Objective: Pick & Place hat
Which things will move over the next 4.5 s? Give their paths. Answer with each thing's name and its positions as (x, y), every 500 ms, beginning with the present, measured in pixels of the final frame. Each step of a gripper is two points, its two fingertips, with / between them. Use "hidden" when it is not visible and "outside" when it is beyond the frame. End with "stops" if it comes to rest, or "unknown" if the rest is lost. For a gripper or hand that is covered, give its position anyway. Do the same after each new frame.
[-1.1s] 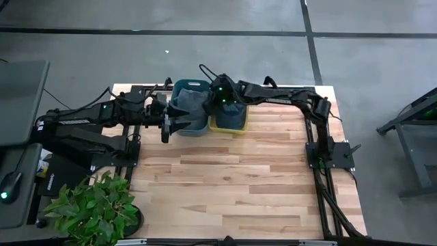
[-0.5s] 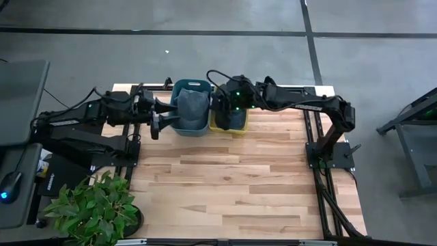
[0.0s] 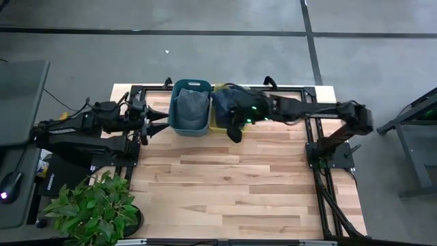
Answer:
robot's left gripper: (170, 115)/(171, 123) (169, 125)/(168, 132) (172, 128)/(171, 135) (174, 129)/(173, 134) (174, 125)/(173, 130) (174, 126)/(174, 131) (175, 128)/(176, 135) (176, 133)/(176, 143) stops
robot's right gripper: (216, 121)/(216, 121) (250, 119)/(250, 119) (256, 128)/(256, 128) (261, 128)/(261, 128) (281, 120)/(281, 120) (288, 121)/(288, 121) (279, 130)/(279, 130) (275, 137)/(275, 137) stops

